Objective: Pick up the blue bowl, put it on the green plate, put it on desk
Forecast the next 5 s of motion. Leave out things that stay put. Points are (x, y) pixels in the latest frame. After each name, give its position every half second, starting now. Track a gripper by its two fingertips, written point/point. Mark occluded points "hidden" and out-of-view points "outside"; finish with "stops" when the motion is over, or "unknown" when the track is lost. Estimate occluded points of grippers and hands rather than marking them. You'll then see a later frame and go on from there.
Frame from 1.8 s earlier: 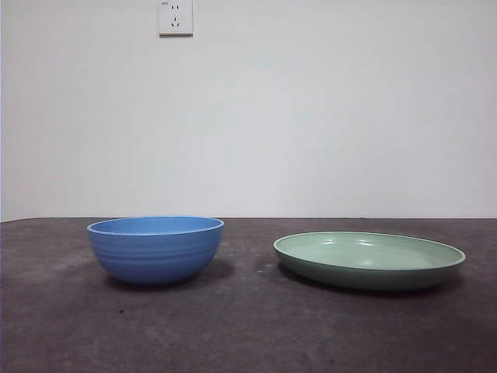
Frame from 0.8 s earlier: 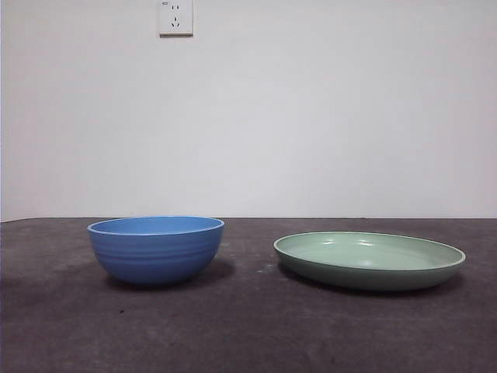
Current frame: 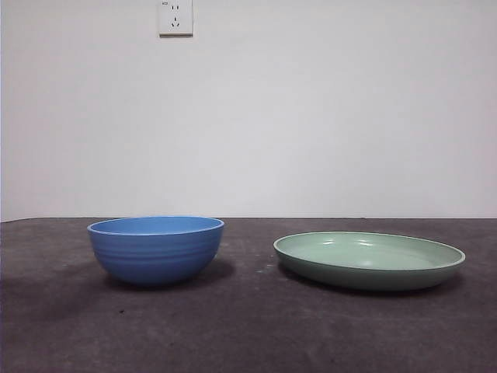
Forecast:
blue bowl: (156, 250) (156, 250) (156, 250) (156, 250) (157, 250) (157, 246) (234, 162) (320, 172) (360, 221) (365, 239) (366, 242)
left gripper: outside (0, 47)/(22, 14) (23, 77)/(62, 47) (66, 170)/(115, 154) (88, 222)/(123, 220) (107, 235)/(115, 236) (180, 160)/(188, 157) (263, 171)/(270, 168) (300, 219)/(308, 216) (295, 216)/(320, 210) (271, 134)/(307, 120)

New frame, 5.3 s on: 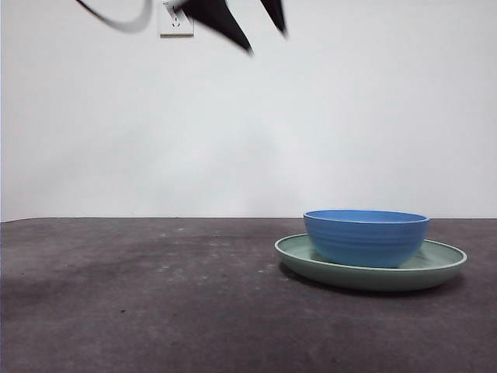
blue bowl: (366, 242) (366, 242) (366, 242) (366, 242) (366, 242) (366, 242) (362, 237) (349, 212) (302, 173) (241, 198) (236, 237)
green plate: (370, 260) (370, 260) (370, 260) (370, 260) (370, 260) (370, 260) (368, 258) (356, 235) (303, 196) (241, 223) (236, 262)
left gripper: (250, 52)/(284, 33) outside (94, 74)/(118, 18) (105, 71)/(127, 19) (107, 71)/(130, 19) (107, 71)/(130, 19) (105, 72)/(128, 20) stops
right gripper: outside outside outside outside (454, 169)/(495, 190) (439, 232)/(479, 246) (435, 248)/(457, 256) (424, 223)/(433, 226) (376, 191)/(384, 192) (321, 212)/(328, 214) (314, 250)/(324, 253)

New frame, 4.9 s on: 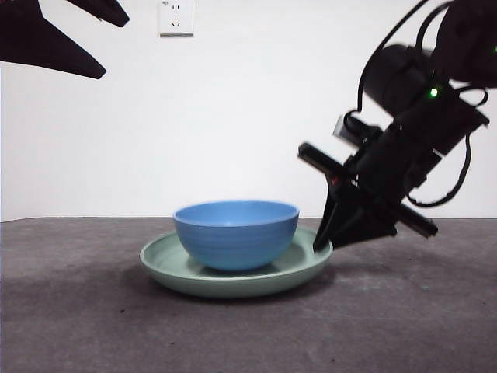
left gripper: (103, 75)/(126, 23) (102, 75)/(126, 23) (102, 76)/(125, 24) (102, 76)/(125, 24) (105, 68)/(121, 34) (109, 56)/(116, 47) (109, 55)/(116, 45) outside outside outside outside
right gripper: (315, 249)/(323, 251) (310, 250)/(329, 257) (327, 170)/(357, 186) (398, 36)/(426, 69) (450, 29)/(467, 56) (453, 38)/(461, 47) stops

